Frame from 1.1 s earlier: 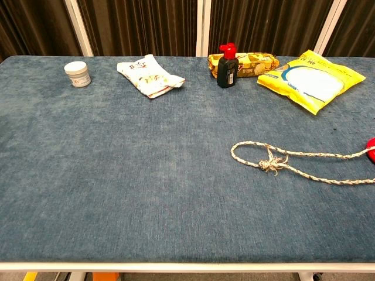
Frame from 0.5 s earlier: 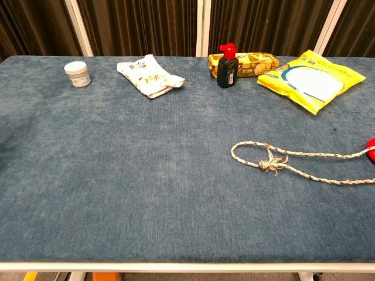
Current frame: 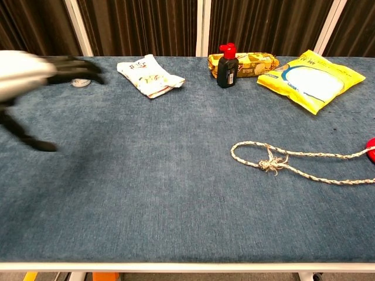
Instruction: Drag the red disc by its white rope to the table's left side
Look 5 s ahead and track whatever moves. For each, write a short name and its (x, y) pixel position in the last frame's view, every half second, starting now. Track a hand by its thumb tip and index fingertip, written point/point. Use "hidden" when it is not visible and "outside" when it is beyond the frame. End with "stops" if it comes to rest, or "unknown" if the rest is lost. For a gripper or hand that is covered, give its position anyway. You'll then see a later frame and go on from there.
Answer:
red disc: (374, 152) (374, 152) (374, 152) (374, 152) (374, 152) (370, 157) (354, 156) (223, 142) (74, 117) (70, 117) (70, 117)
white knotted rope: (299, 162) (299, 162) (299, 162) (299, 162) (299, 163) (284, 161) (261, 147) (138, 100) (30, 98) (33, 105) (61, 102)
five-fingered robot hand: (56, 148)/(104, 82) (183, 184)/(244, 132) (217, 192)/(275, 146) (226, 196)/(276, 159) (218, 192)/(266, 157) (206, 187)/(249, 157) (185, 159)/(199, 138) (70, 81)/(76, 60) outside outside (62, 89)/(68, 61)

